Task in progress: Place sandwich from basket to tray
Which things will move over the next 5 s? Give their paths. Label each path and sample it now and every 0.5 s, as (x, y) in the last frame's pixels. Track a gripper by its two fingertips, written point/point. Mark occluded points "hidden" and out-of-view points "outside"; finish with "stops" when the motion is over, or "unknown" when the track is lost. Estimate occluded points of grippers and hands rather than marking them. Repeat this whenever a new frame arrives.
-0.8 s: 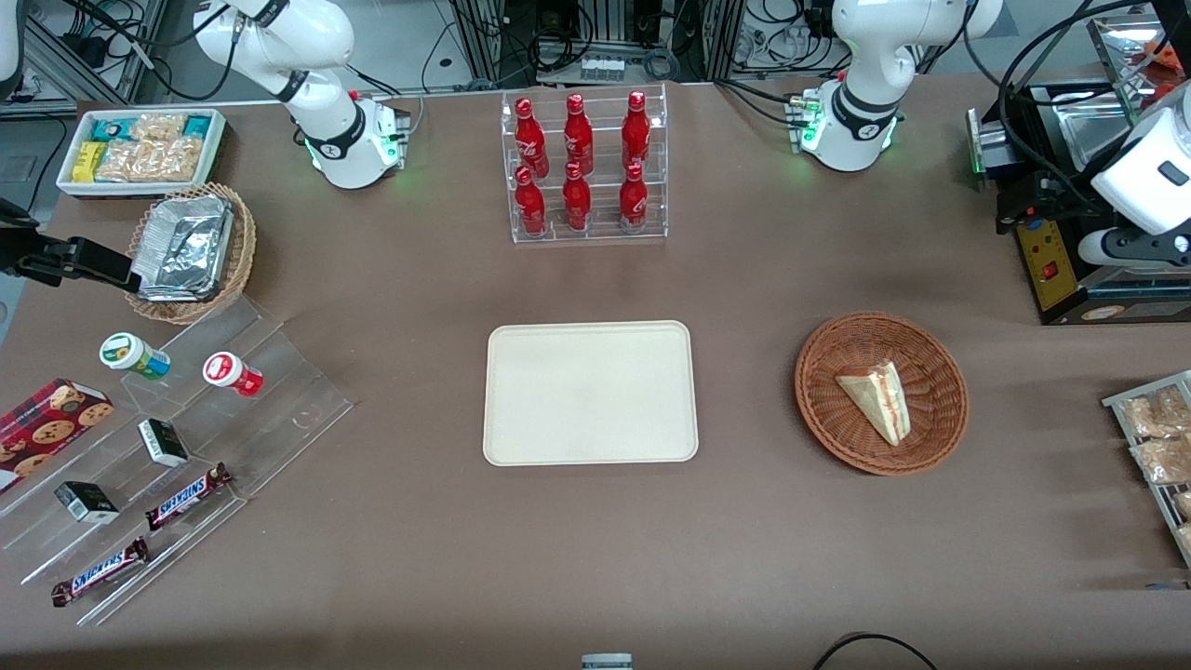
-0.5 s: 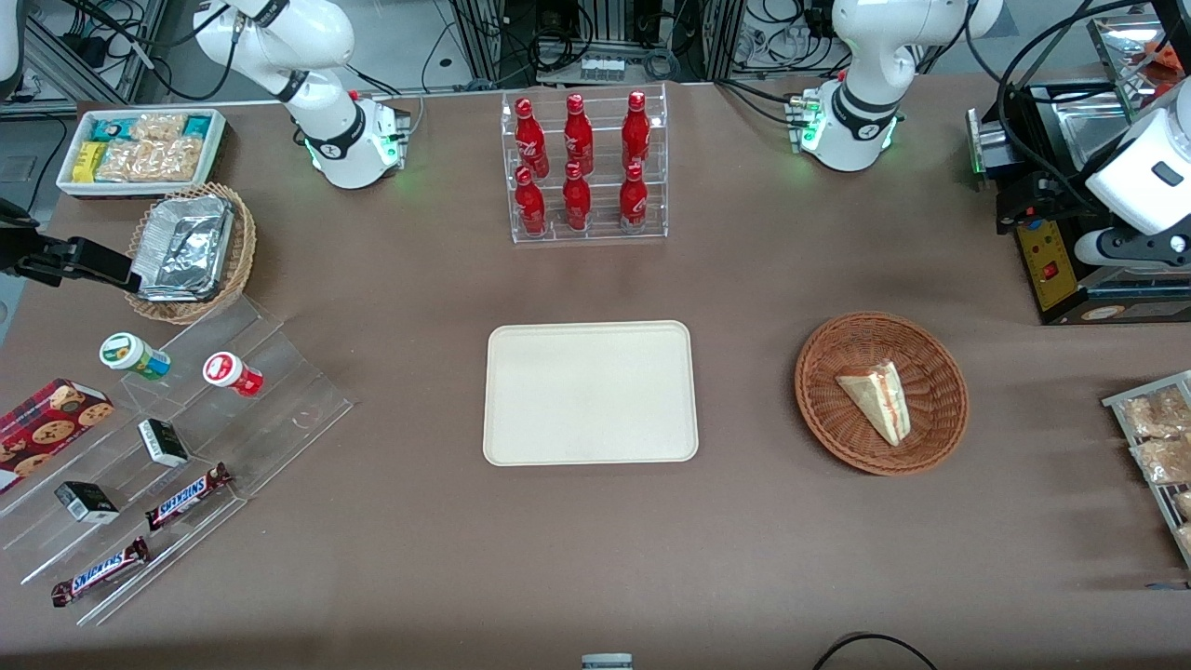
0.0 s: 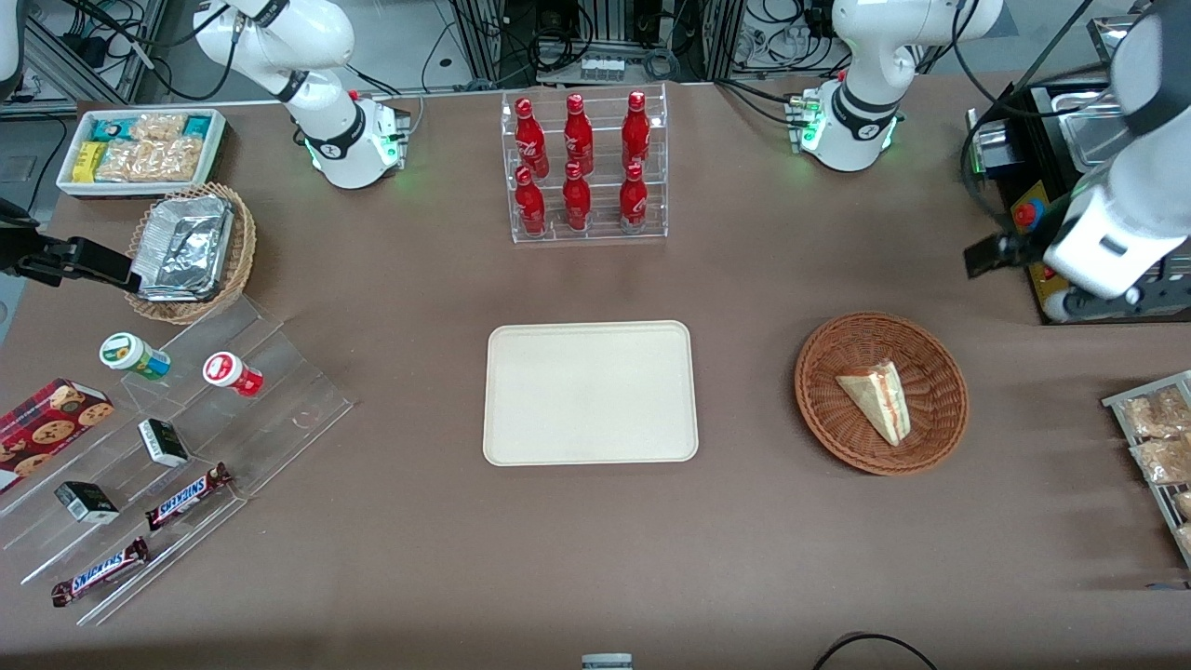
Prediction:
wedge sandwich: (880, 398) (880, 398) (880, 398) (880, 398) (880, 398) (881, 400) (879, 397) (834, 372) (718, 356) (617, 362) (583, 374)
gripper: (972, 272)/(1045, 262) (912, 346)/(961, 317) (877, 367)/(916, 338) (856, 386)/(893, 357) (854, 388)/(891, 361) (868, 391)/(883, 379) (878, 389)/(887, 382) (839, 344)/(847, 340) (712, 315)/(721, 313) (595, 331)/(603, 329) (576, 353)/(584, 352)

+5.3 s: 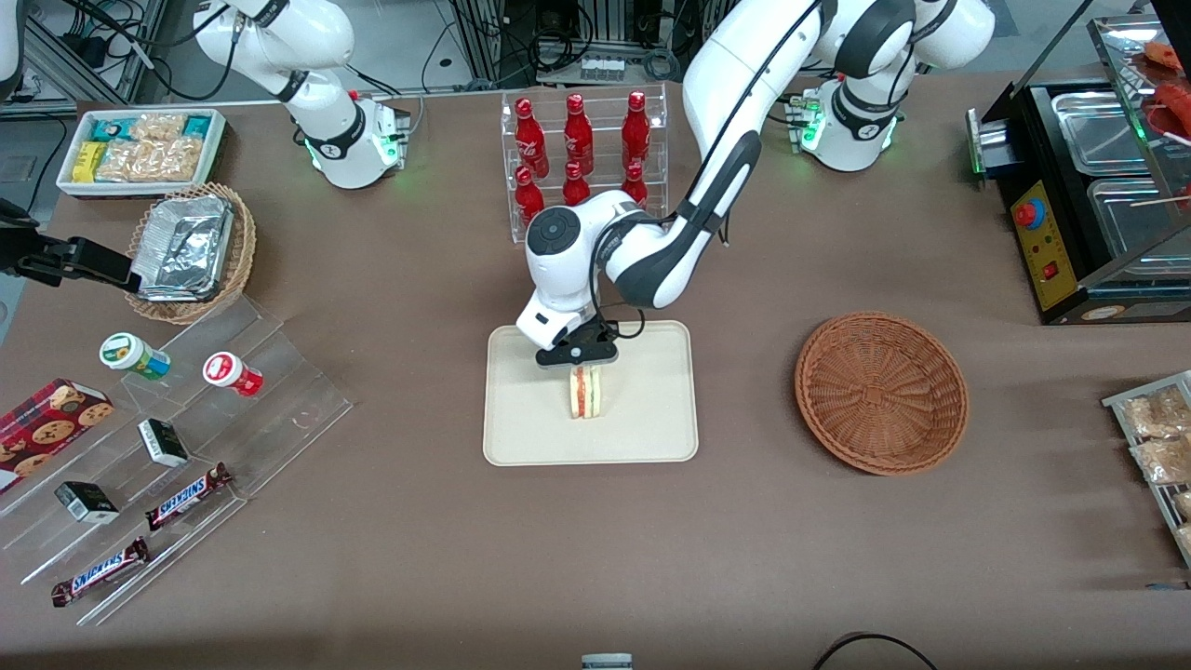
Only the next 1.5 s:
gripper: (581, 358)/(589, 357) (572, 360)/(599, 357) (589, 344)/(643, 330) (718, 319)/(782, 299)

